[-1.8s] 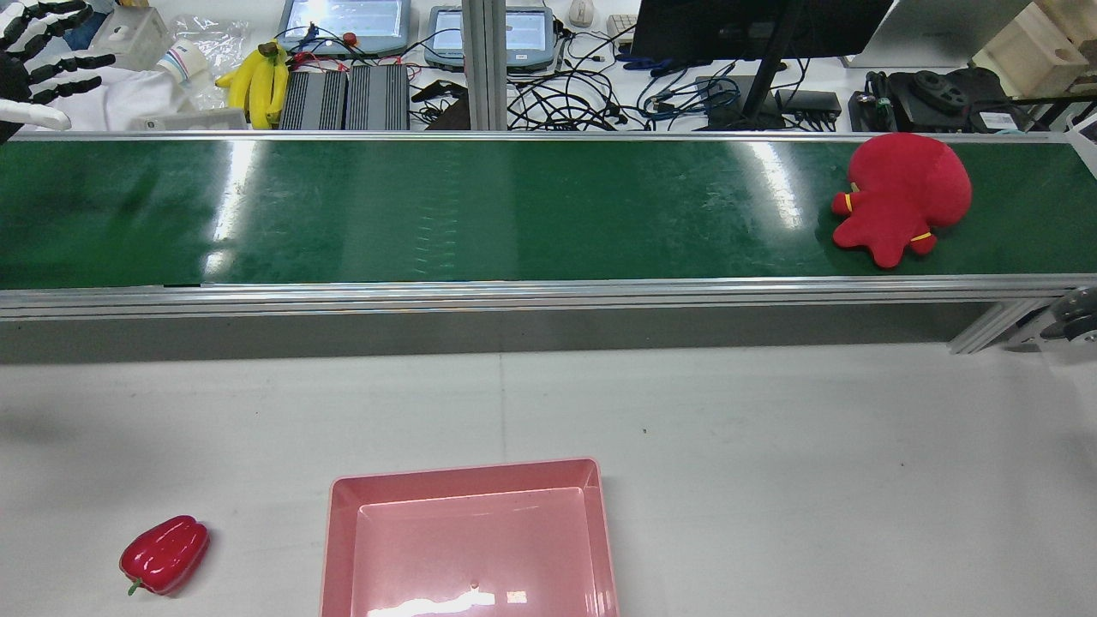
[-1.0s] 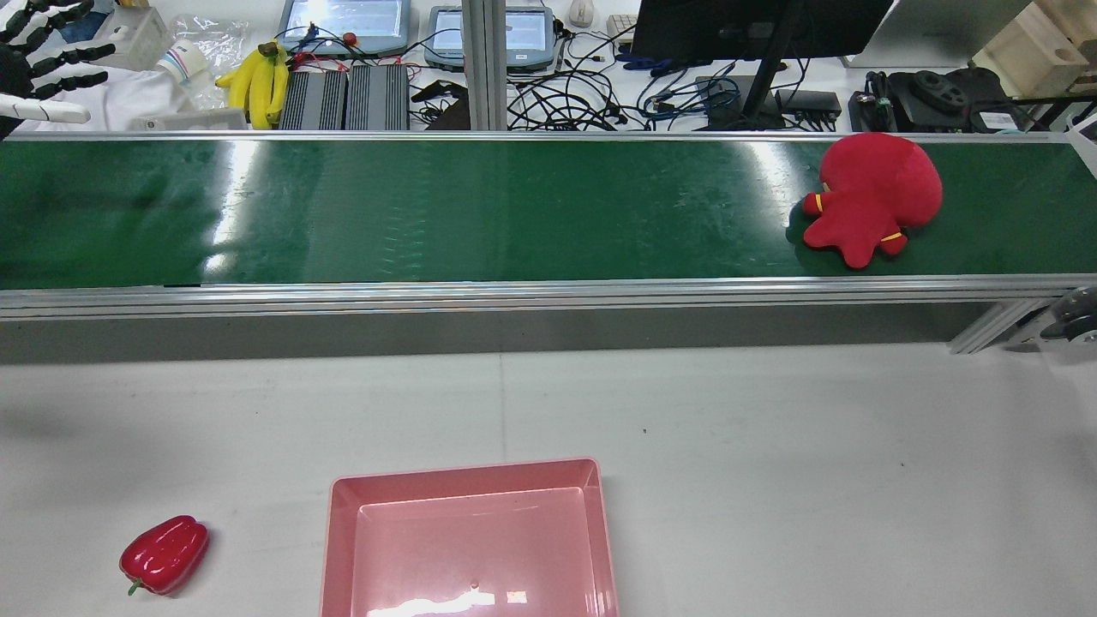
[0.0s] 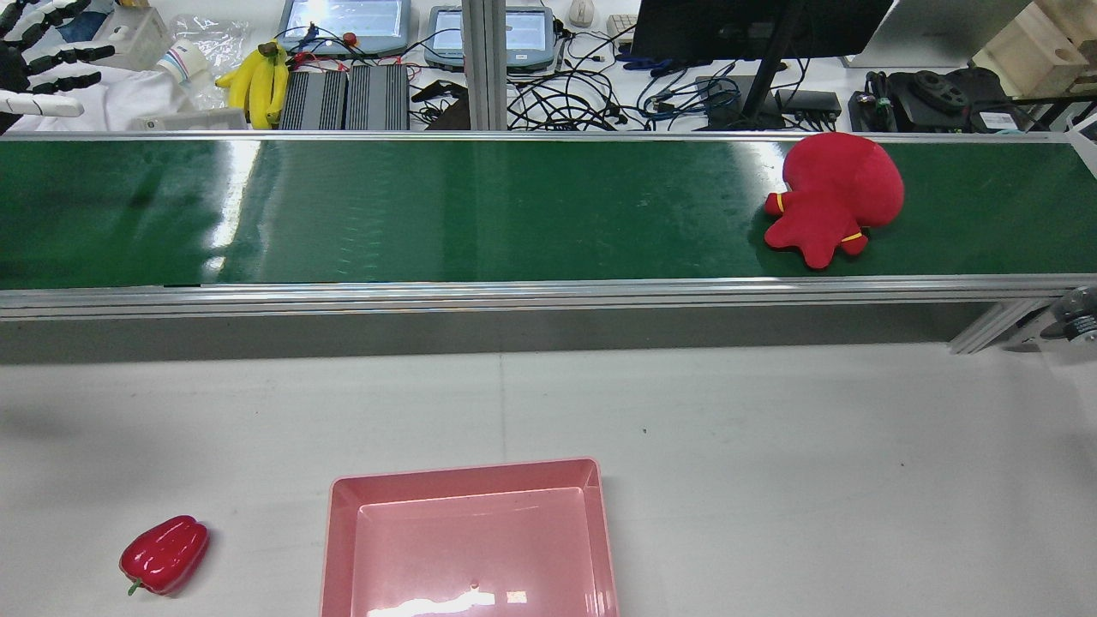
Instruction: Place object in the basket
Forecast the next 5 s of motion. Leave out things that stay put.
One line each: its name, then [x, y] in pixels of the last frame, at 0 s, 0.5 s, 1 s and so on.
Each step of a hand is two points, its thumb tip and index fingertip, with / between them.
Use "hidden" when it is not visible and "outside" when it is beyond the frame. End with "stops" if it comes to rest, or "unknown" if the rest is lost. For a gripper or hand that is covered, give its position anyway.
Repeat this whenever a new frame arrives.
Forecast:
red plush toy: [836, 195] [816, 195] [801, 195] [778, 195] [756, 195] [737, 195] [721, 195] [699, 195] [674, 195] [653, 195] [633, 195]
five-fingered robot hand: [81, 110]/[99, 79] [75, 110]/[97, 76] [69, 111]/[93, 74] [55, 123]/[96, 80] [43, 120]/[92, 78] [32, 110]/[85, 73] [24, 103]/[79, 69] [15, 97]/[78, 65] [8, 88]/[76, 58] [7, 84]/[76, 54] [12, 91]/[78, 56]

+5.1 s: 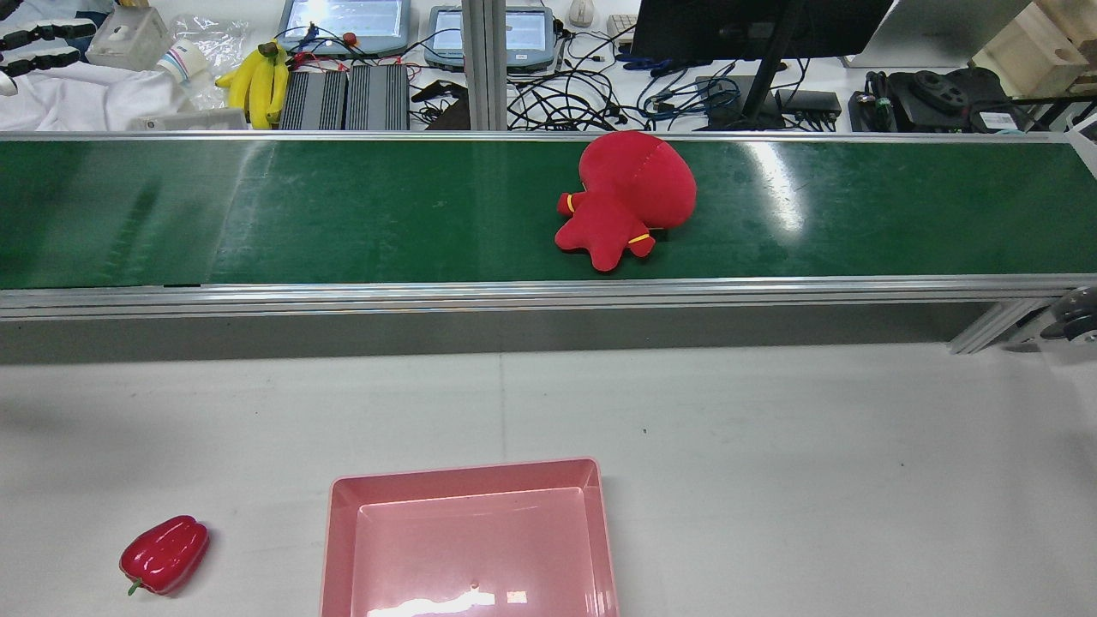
red plush toy: [627, 195] [609, 195] [596, 195] [571, 195] [545, 195] [526, 195] [506, 195] [484, 195] [466, 195] [440, 195] [420, 195]
five-fingered robot hand: [14, 93]/[79, 57] [17, 99]/[75, 63] [17, 99]/[75, 63] [18, 99]/[75, 64] [19, 99]/[75, 65] [24, 105]/[74, 69] [22, 113]/[62, 75] [33, 125]/[67, 89] [37, 130]/[69, 98] stops

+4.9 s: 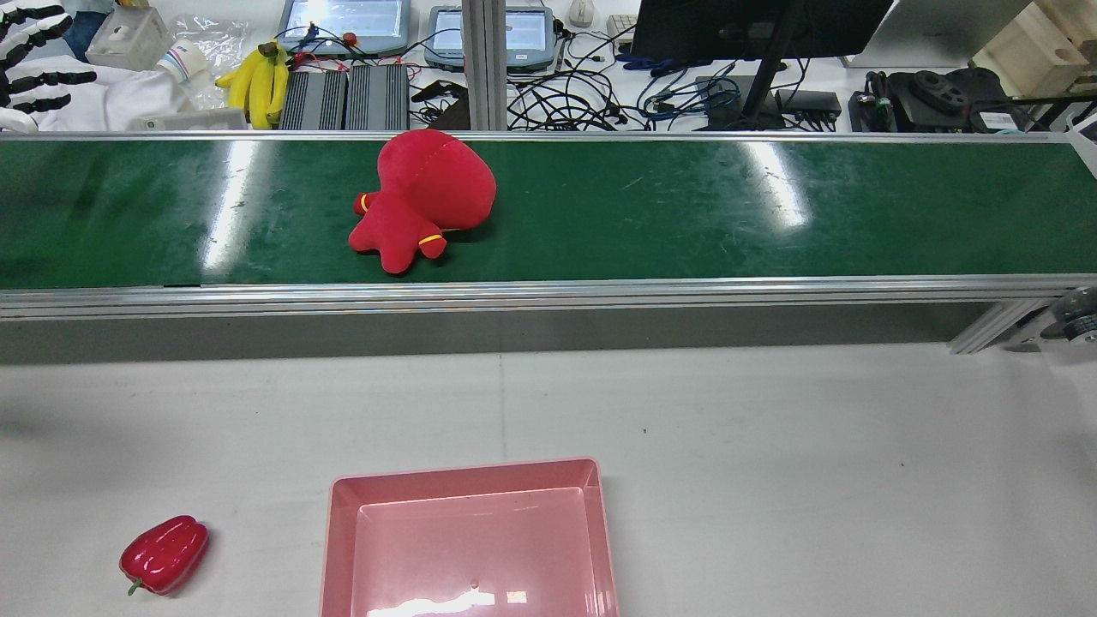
red plush toy: [425, 195] [405, 195] [382, 195] [367, 195] [343, 195] [317, 195] [294, 195] [272, 195] [249, 195] [228, 195] [209, 195]
five-fingered robot hand: [34, 130]/[69, 99] [35, 129]/[71, 98] [34, 129]/[72, 99] [34, 129]/[72, 99] [34, 129]/[69, 99] [41, 130]/[74, 96] [48, 135]/[67, 86] [60, 140]/[65, 73] [80, 153]/[95, 68] [108, 177]/[141, 82] [132, 194]/[161, 101]

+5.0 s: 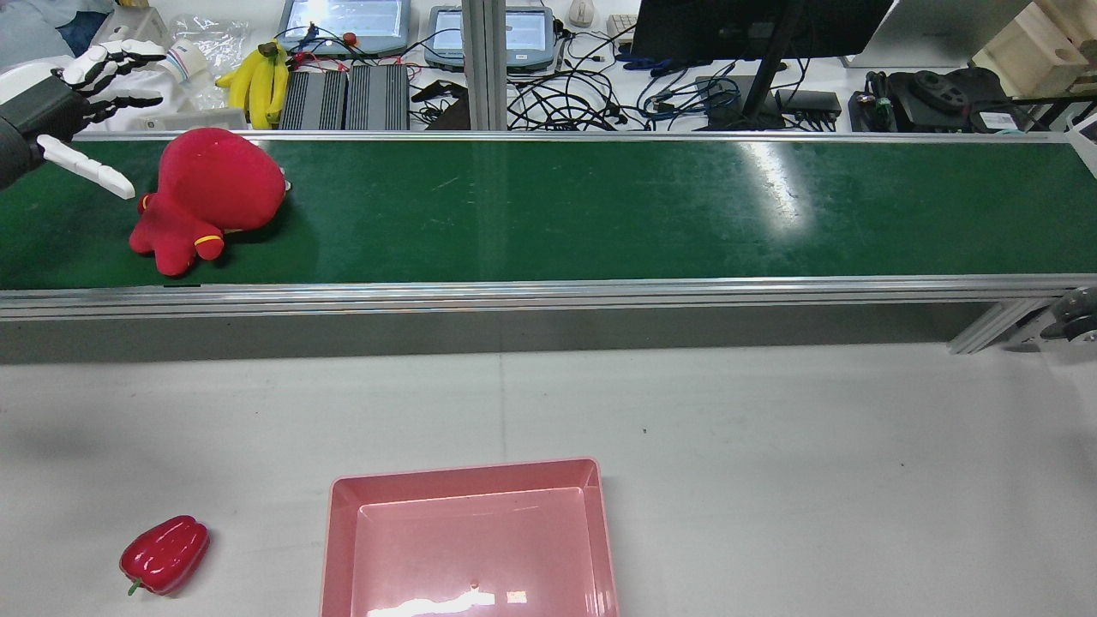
red plush toy: [209, 195] [182, 195] [171, 195] [153, 197] [127, 202] [101, 207] [134, 281] [291, 417] [390, 491] [456, 529] [502, 560]
five-fingered robot hand: [132, 194]/[161, 101] [146, 209]/[168, 120] [147, 211]/[168, 122] [163, 223]/[187, 108] [141, 202]/[153, 124] [120, 182]/[118, 141] [149, 259]/[151, 211] [315, 406]/[323, 352] [413, 489]/[423, 429] [393, 528]/[451, 429] [357, 557]/[464, 423]

